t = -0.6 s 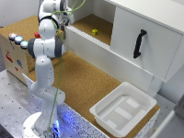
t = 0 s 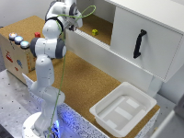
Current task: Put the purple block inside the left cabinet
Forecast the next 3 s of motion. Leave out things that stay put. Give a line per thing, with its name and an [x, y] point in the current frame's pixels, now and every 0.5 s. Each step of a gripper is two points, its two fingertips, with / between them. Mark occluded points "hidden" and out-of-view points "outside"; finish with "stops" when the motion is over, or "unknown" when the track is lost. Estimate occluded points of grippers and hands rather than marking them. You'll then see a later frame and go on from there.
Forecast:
purple block: [72, 28] [74, 27] [77, 26] [80, 26] [83, 26] [84, 28] [83, 28]
gripper: [75, 27]/[72, 25] [77, 25]/[75, 23] [80, 24]/[77, 22] [82, 24]/[80, 22] [86, 25]/[83, 24] [88, 26]/[83, 23] [87, 27]/[80, 24]

